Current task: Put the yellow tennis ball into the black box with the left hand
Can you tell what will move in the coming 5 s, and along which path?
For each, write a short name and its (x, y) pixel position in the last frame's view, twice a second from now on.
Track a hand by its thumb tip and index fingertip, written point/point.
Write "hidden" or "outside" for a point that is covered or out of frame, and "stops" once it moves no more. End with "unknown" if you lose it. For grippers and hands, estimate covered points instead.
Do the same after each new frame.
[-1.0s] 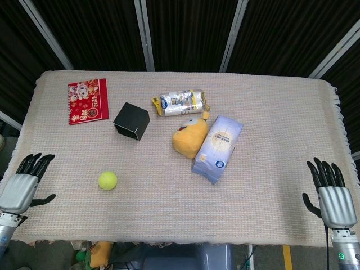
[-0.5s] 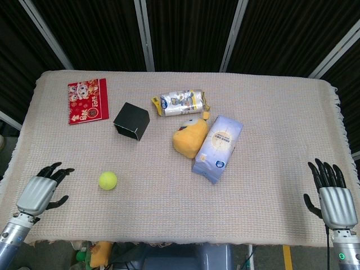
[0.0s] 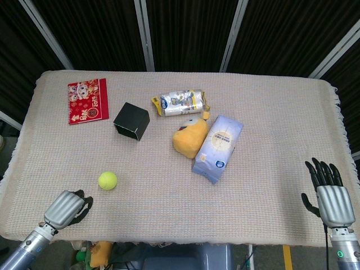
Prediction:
yellow tennis ball: (107, 181) (107, 181) (109, 177) (113, 167) (117, 158) (115, 151) (114, 146) (114, 144) (118, 140) (126, 133) (130, 129)
left robot hand: (87, 209)/(90, 205) (101, 208)/(103, 205) (103, 199)/(107, 193) (105, 189)/(112, 179) (110, 180)/(118, 167) (110, 173)/(119, 159) (110, 168)/(119, 155) (110, 165)/(119, 151) (114, 162)/(122, 149) (120, 156)/(128, 143) (120, 154)/(129, 139)

